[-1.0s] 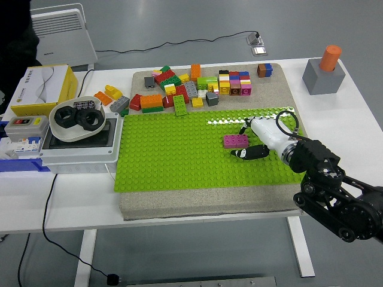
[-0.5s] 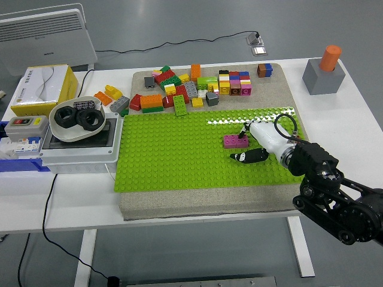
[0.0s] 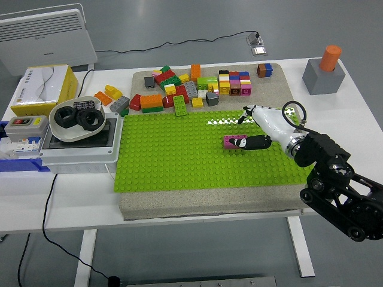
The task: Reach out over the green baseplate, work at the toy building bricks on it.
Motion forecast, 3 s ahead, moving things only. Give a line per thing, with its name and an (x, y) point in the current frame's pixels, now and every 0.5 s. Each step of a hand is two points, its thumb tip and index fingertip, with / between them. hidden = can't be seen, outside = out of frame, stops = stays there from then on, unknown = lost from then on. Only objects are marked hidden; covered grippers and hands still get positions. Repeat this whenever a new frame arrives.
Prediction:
right robot hand: (230, 141)/(239, 123) (253, 127)/(263, 111) (294, 107)/(302, 94) (323, 96)/(327, 89) (313, 122)/(310, 106) (315, 133)/(309, 110) (315, 126)/(309, 103)

